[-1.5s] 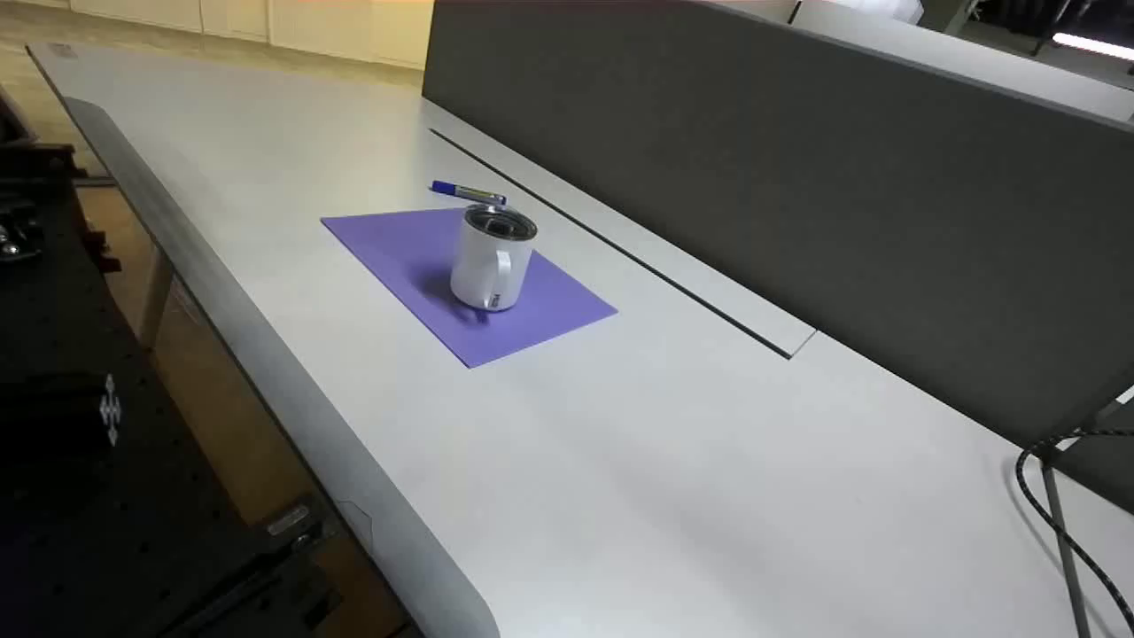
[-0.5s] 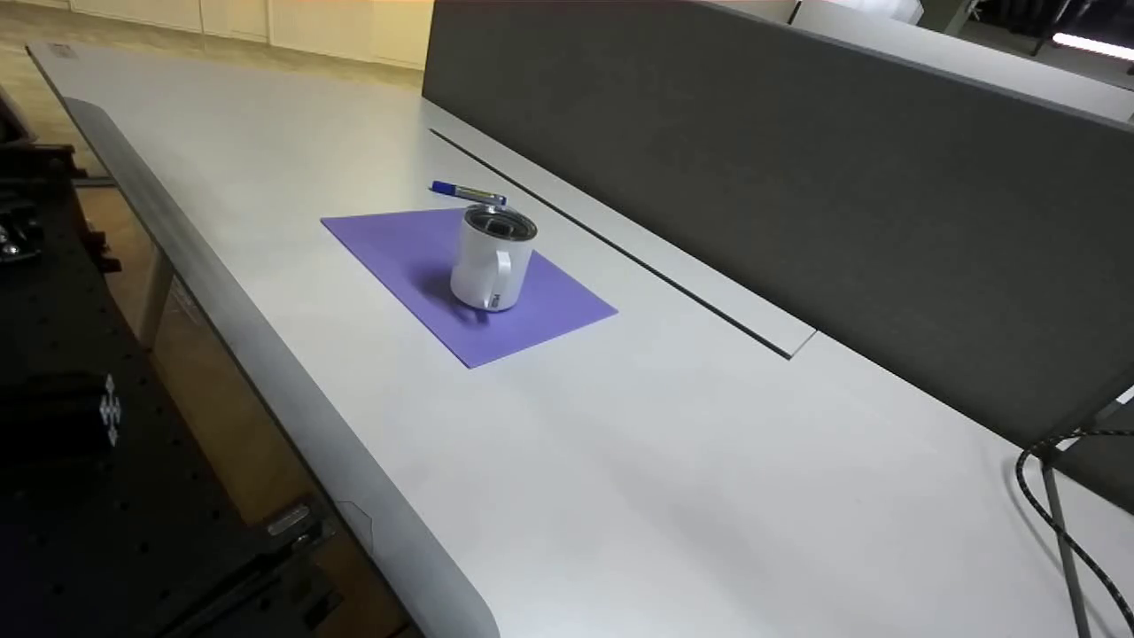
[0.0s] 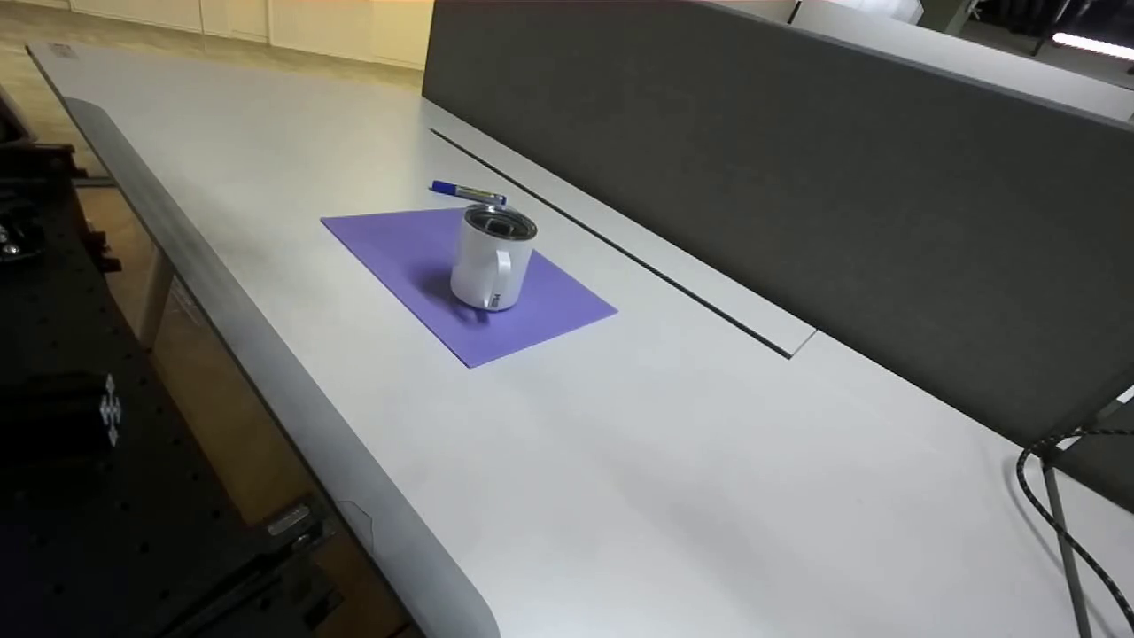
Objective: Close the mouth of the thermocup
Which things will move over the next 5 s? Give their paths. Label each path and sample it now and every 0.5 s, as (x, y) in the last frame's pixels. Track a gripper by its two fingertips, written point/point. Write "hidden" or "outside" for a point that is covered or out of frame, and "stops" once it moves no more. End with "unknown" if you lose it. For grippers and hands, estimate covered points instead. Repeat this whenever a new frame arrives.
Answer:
black robot gripper: outside outside outside (379, 37)/(490, 70) (409, 79)/(501, 103) (454, 127)/(509, 136) (473, 158)/(492, 160) (480, 165)/(489, 167) (478, 165)/(485, 167) (477, 178)/(485, 182) (478, 195)/(485, 198)

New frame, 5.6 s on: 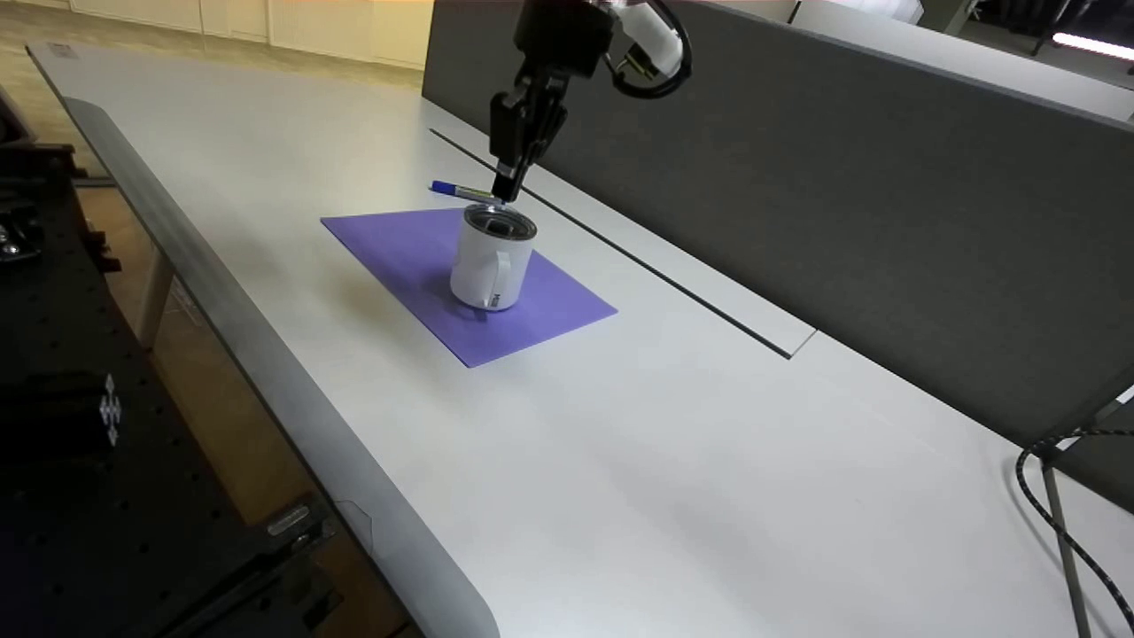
black robot gripper: (500, 197)/(507, 200) (507, 206)/(512, 210) (513, 215)/(516, 219) (504, 222)/(507, 226) (496, 226)/(498, 229) (495, 225)/(496, 228) (501, 228)/(501, 232) (511, 217)/(513, 221) (512, 218)/(514, 222) (517, 210)/(519, 213) (542, 167)/(547, 170)

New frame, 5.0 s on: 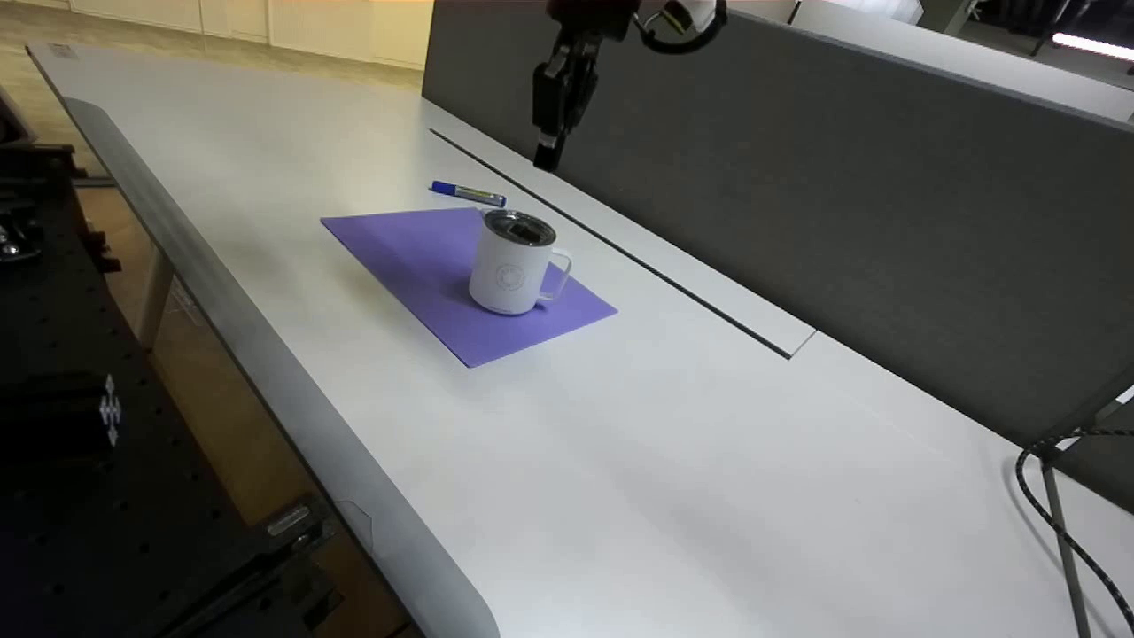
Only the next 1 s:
black robot gripper: (542, 167)/(547, 170) (554, 138)/(574, 141) (551, 100)/(594, 108)

